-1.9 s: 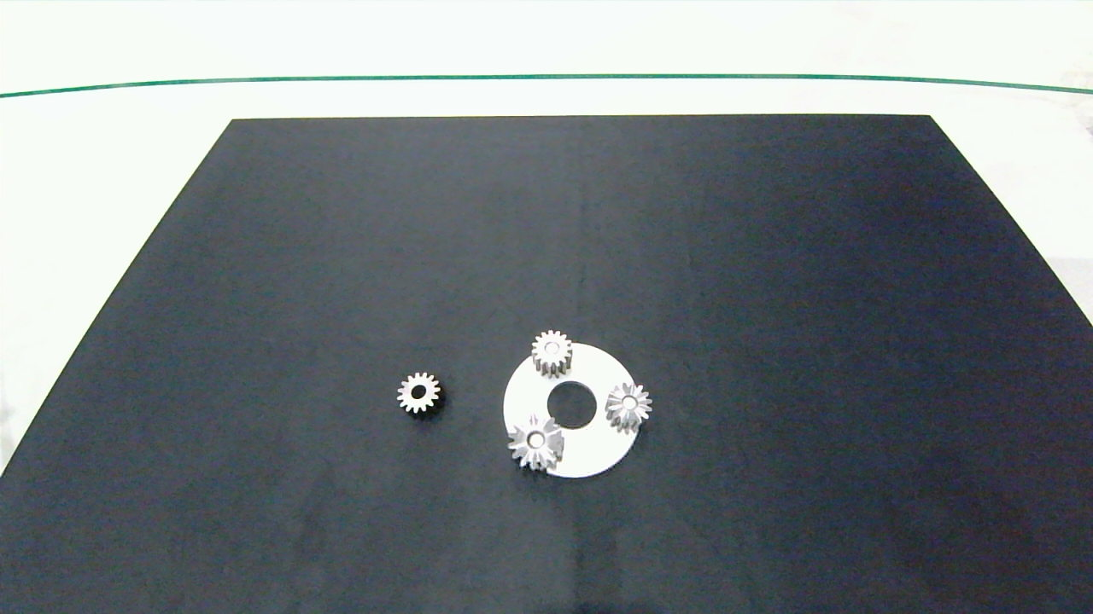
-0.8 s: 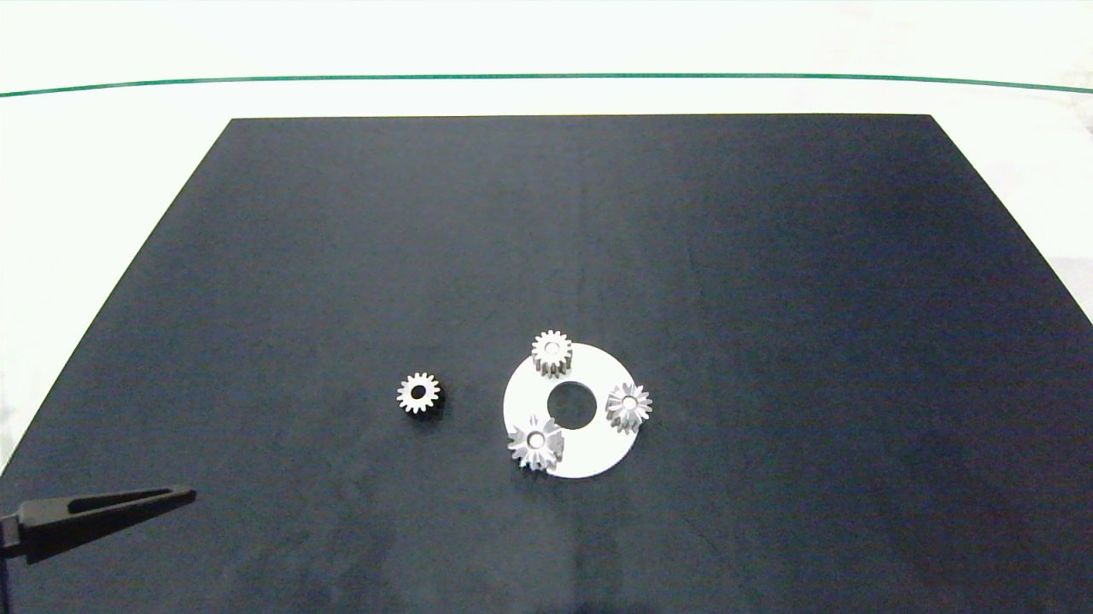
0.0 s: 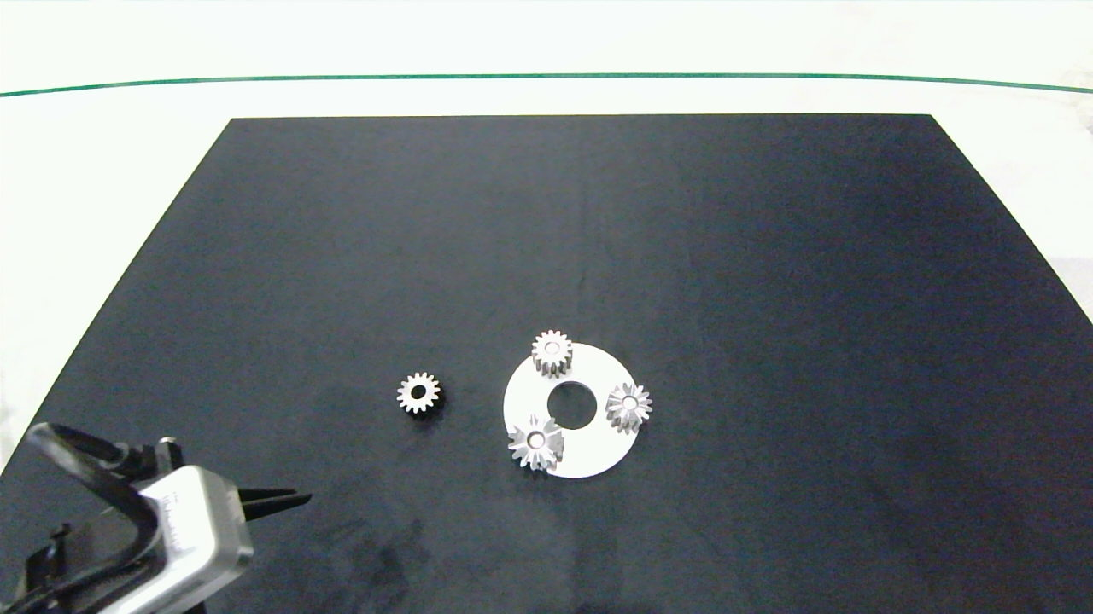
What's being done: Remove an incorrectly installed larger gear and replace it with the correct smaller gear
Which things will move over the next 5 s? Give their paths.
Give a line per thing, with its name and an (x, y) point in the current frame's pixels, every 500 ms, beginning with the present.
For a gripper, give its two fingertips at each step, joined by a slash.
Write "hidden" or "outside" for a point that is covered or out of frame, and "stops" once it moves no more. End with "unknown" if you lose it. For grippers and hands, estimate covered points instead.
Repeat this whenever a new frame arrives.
robot's left gripper: (311, 493)/outside (404, 446)/(469, 564) (488, 421)/(556, 532) (528, 417)/(596, 521) (534, 411)/(600, 509) (534, 400)/(599, 492) (532, 406)/(595, 497) (526, 406)/(585, 490) (526, 410)/(574, 478) (533, 410)/(573, 465) (530, 418)/(559, 458)

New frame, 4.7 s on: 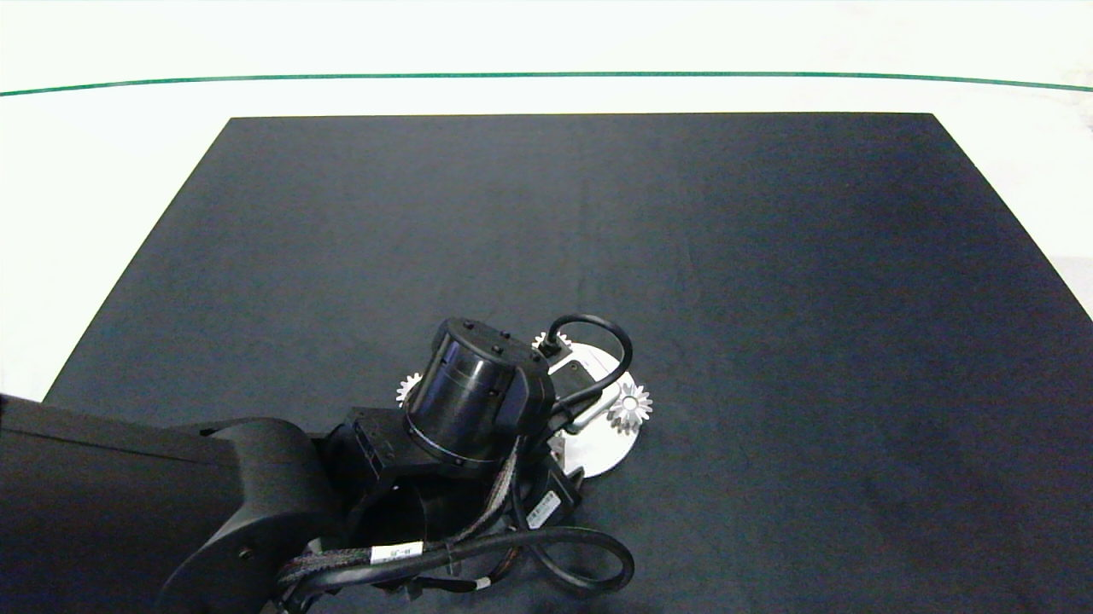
robot's left gripper: (534, 413)/(571, 463) (528, 418)/(555, 454) (530, 424)/(547, 447) (528, 428)/(545, 452) (528, 428)/(545, 452) (533, 416)/(551, 439) (528, 413)/(546, 436) (506, 387)/(570, 469) (502, 391)/(566, 472) (489, 399)/(551, 477) (496, 396)/(550, 461)

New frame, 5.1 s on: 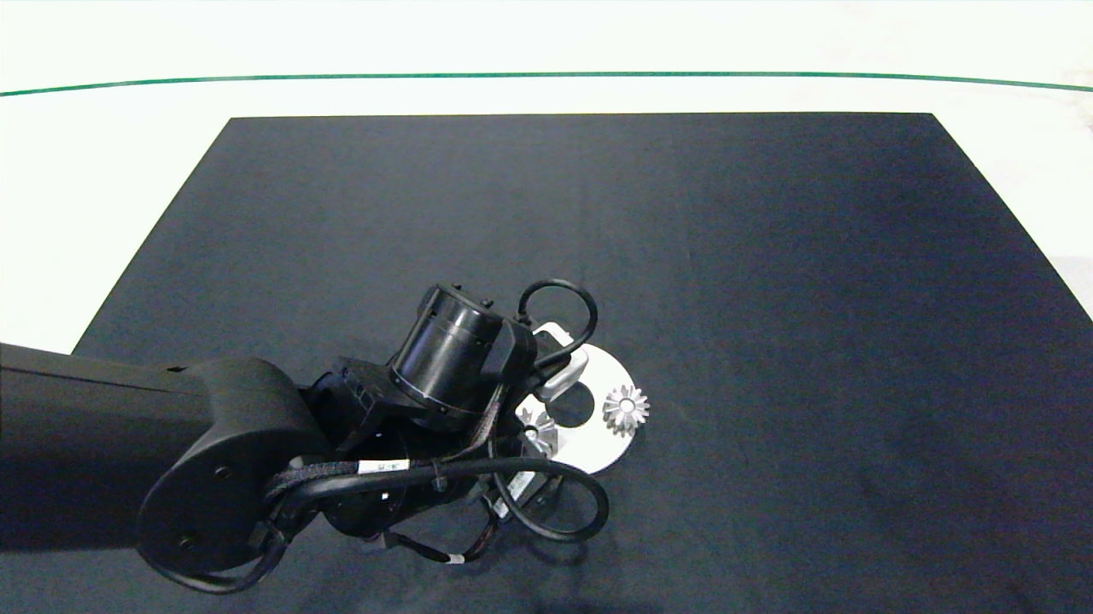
large silver gear: (531, 435) (531, 437) (531, 437) (531, 437) (532, 437) (539, 437) (536, 421) (500, 373) (463, 337) (451, 321) (451, 324)
robot's left gripper: (497, 396)/(549, 459) (502, 405)/(545, 457) (509, 413)/(541, 453) (516, 421)/(539, 449) (521, 435)/(537, 456) (528, 426)/(544, 447) (525, 408)/(542, 430) (479, 368)/(497, 386) (435, 315)/(453, 330) (439, 317)/(457, 330) (441, 324)/(458, 337)

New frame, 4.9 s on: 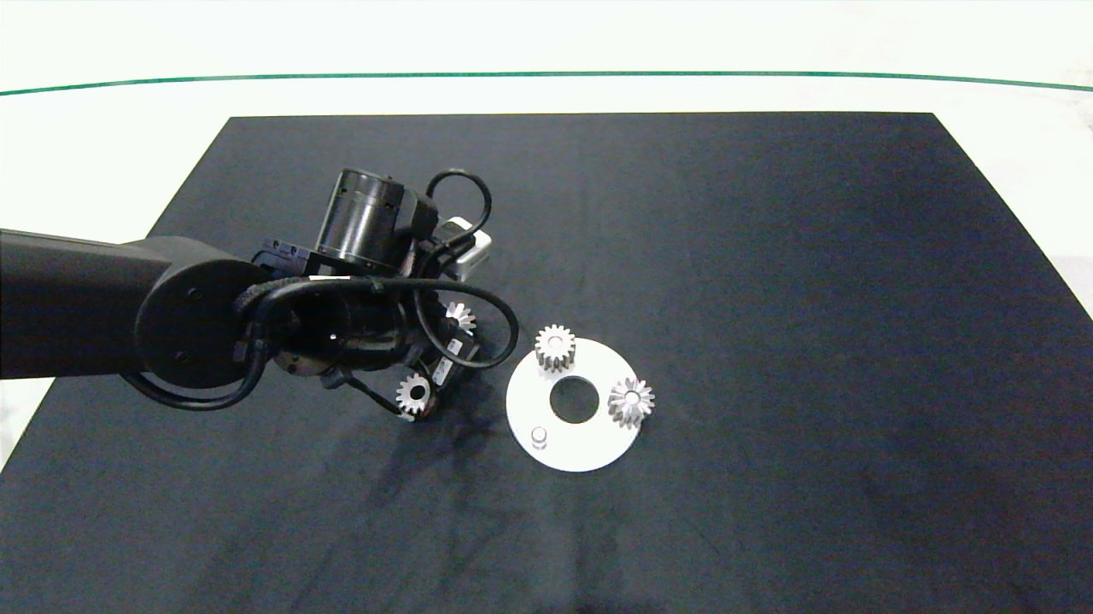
robot's left gripper: (442, 322)/(459, 335) (424, 320)/(463, 350) (408, 311)/(474, 361) (393, 331)/(459, 386) (372, 344)/(438, 399) (362, 358)/(428, 411) (369, 362)/(428, 409) (378, 369)/(425, 408) (388, 375)/(425, 406) (399, 383)/(426, 405) (410, 391)/(426, 405)

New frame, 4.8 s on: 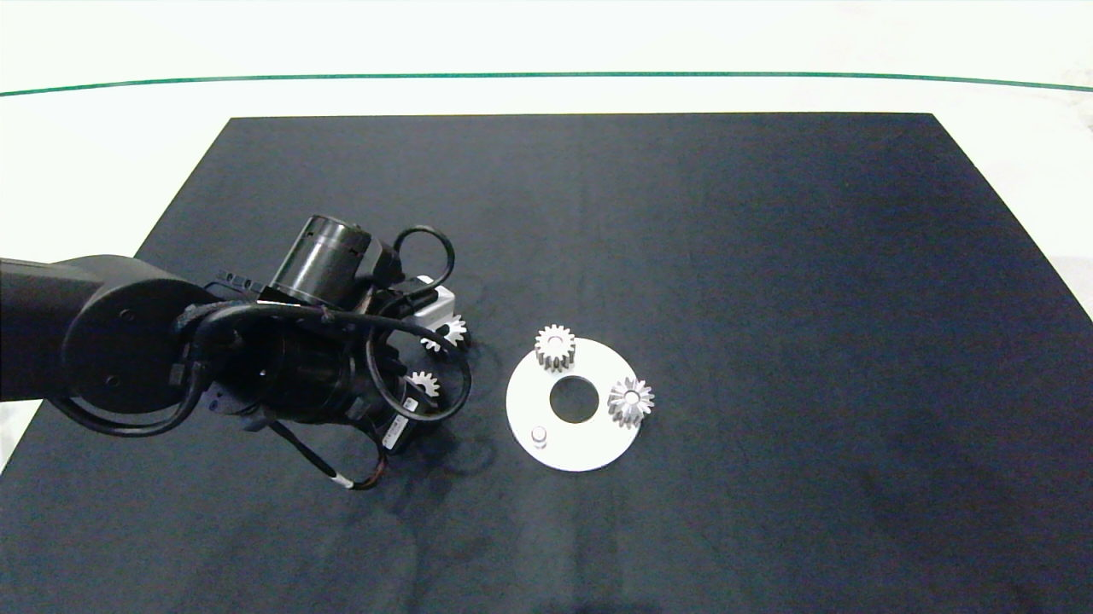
small silver gear: (420, 389) (422, 387) (423, 386) (442, 402) (473, 429) (503, 448) (531, 438) (530, 435) stops
robot's left gripper: (405, 390)/(425, 407) (413, 395)/(424, 404) (414, 395)/(421, 401) (421, 390)/(429, 397) (443, 423)/(451, 432) (498, 445)/(506, 456) (520, 433)/(528, 443) stops

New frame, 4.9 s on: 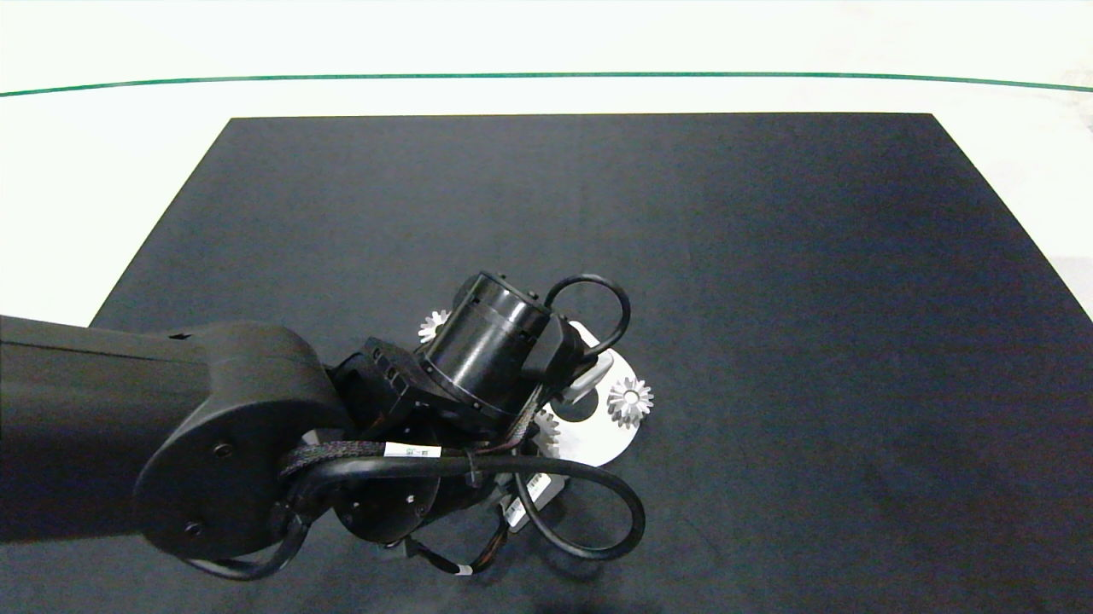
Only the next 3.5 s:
robot's left gripper: (523, 426)/(531, 436) (529, 425)/(537, 435) (502, 392)/(568, 474) (499, 393)/(565, 476) (479, 378)/(548, 464) (459, 352)/(529, 435) (462, 338)/(531, 418) (475, 340)/(544, 419)

